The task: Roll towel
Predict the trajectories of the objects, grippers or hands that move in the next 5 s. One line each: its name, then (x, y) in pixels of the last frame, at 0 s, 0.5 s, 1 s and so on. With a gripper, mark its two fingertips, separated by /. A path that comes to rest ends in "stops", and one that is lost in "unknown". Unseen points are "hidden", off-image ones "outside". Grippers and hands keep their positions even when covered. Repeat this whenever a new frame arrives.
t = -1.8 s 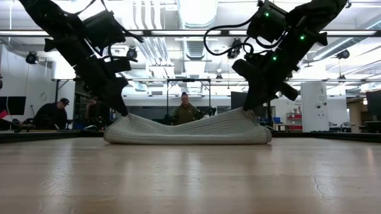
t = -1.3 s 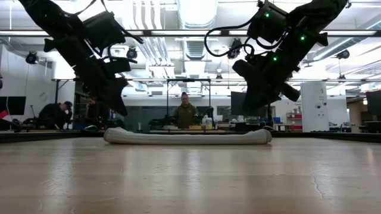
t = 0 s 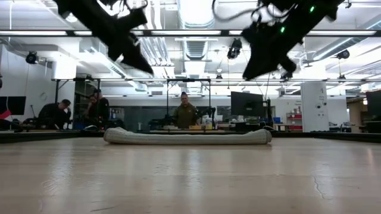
robot's left gripper: (151, 73)/(151, 74) (139, 70)/(138, 71) (126, 78)/(125, 79) (127, 77)/(127, 77) (118, 88)/(122, 86) (113, 96)/(117, 94) (118, 96)/(121, 95) (151, 67)/(152, 65) (142, 4)/(140, 0) (129, 61)/(130, 57) (121, 86)/(123, 83)
robot's right gripper: (244, 79)/(247, 80) (251, 36)/(252, 39) (257, 60)/(258, 63) (245, 74)/(245, 75) (238, 60)/(239, 62) (242, 41)/(242, 42) (263, 24)/(263, 26) (268, 20)/(268, 22) (266, 22)/(267, 24) (265, 25)/(266, 27) (264, 28)/(264, 29)

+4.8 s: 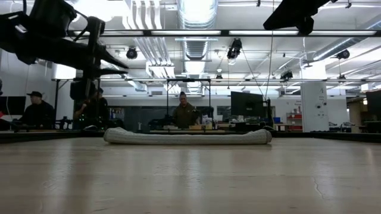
beige woven towel: (188, 138) (188, 138) (188, 138) (188, 138) (188, 138) (188, 138) (192, 138) (193, 138) (192, 139) (187, 138) (177, 137)
robot's left gripper: (127, 71)/(128, 67) (118, 93)/(123, 84) (111, 106)/(122, 89) (111, 118)/(124, 103) (110, 133)/(127, 120) (110, 141)/(127, 129) (115, 143)/(132, 131) (119, 140)/(124, 136) (122, 138)/(122, 137) (113, 136)/(113, 136) (110, 122)/(110, 122)

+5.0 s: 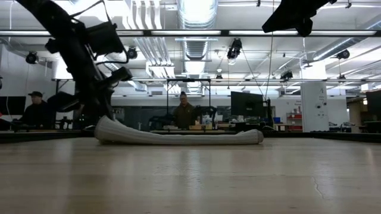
robot's left gripper: (110, 122)/(110, 122) (113, 127)/(116, 126) (95, 132)/(109, 128) (95, 134)/(112, 129) (97, 142)/(114, 137) (90, 142)/(108, 138) (101, 141)/(117, 136) (101, 145)/(117, 139) (109, 142)/(111, 142) (110, 141)/(111, 141) (119, 130)/(120, 130)

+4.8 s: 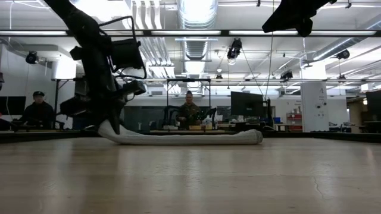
beige woven towel: (179, 138) (180, 137) (183, 136) (185, 136) (192, 134) (196, 134) (196, 134) (196, 134) (195, 134) (196, 134) (199, 132)
robot's left gripper: (113, 135)/(114, 135) (121, 128)/(122, 128) (126, 124)/(127, 124) (134, 118)/(134, 118) (149, 112)/(149, 112) (153, 109)/(153, 109) (155, 108)/(156, 107) (155, 108)/(156, 107) (153, 109)/(154, 108) (154, 109)/(155, 108) (164, 101)/(165, 101)
robot's right gripper: (263, 29)/(264, 31) (263, 29)/(264, 31) (263, 29)/(264, 31) (263, 29)/(264, 31) (263, 29)/(264, 31) (263, 29)/(264, 31) (263, 29)/(264, 31) (263, 29)/(264, 31) (263, 29)/(264, 31) (263, 29)/(264, 31) (264, 42)/(265, 43)

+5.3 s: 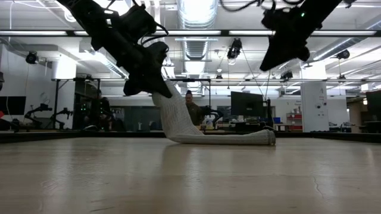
beige woven towel: (202, 129) (203, 129) (203, 128) (204, 128) (205, 126) (205, 126) (207, 125) (209, 124) (210, 123) (213, 123) (220, 124)
robot's left gripper: (168, 98)/(169, 97) (169, 97)/(170, 96) (170, 96)/(171, 95) (172, 94)/(172, 93) (175, 90)/(176, 89) (175, 89)/(176, 88) (178, 86)/(178, 85) (181, 81)/(182, 80) (184, 76)/(185, 75) (189, 83)/(190, 82) (214, 88)/(215, 86)
robot's right gripper: (262, 68)/(263, 69) (271, 105)/(272, 106) (264, 117)/(266, 118) (273, 128)/(276, 129) (269, 127)/(272, 128) (269, 127)/(271, 129) (273, 129)/(275, 132) (267, 137)/(269, 139) (260, 138)/(263, 140) stops

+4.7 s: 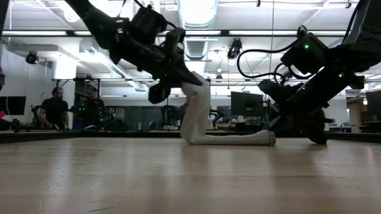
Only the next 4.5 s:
beige woven towel: (214, 124) (223, 124) (224, 125) (225, 125) (227, 128) (231, 131) (234, 134) stops
robot's left gripper: (198, 87)/(198, 85) (223, 89)/(224, 88) (230, 91)/(230, 89) (228, 94)/(230, 91) (227, 95)/(231, 89) (226, 96)/(232, 87) (227, 96)/(232, 87) (224, 99)/(229, 91) (214, 113)/(217, 109) (205, 134)/(207, 133)
robot's right gripper: (260, 138)/(263, 140) (260, 138)/(263, 140) (260, 138)/(263, 140) (260, 138)/(263, 140) (260, 138)/(262, 140) (260, 138)/(262, 140) (257, 124)/(259, 126) (258, 99)/(260, 101) (258, 109)/(260, 111) (255, 105)/(257, 108)

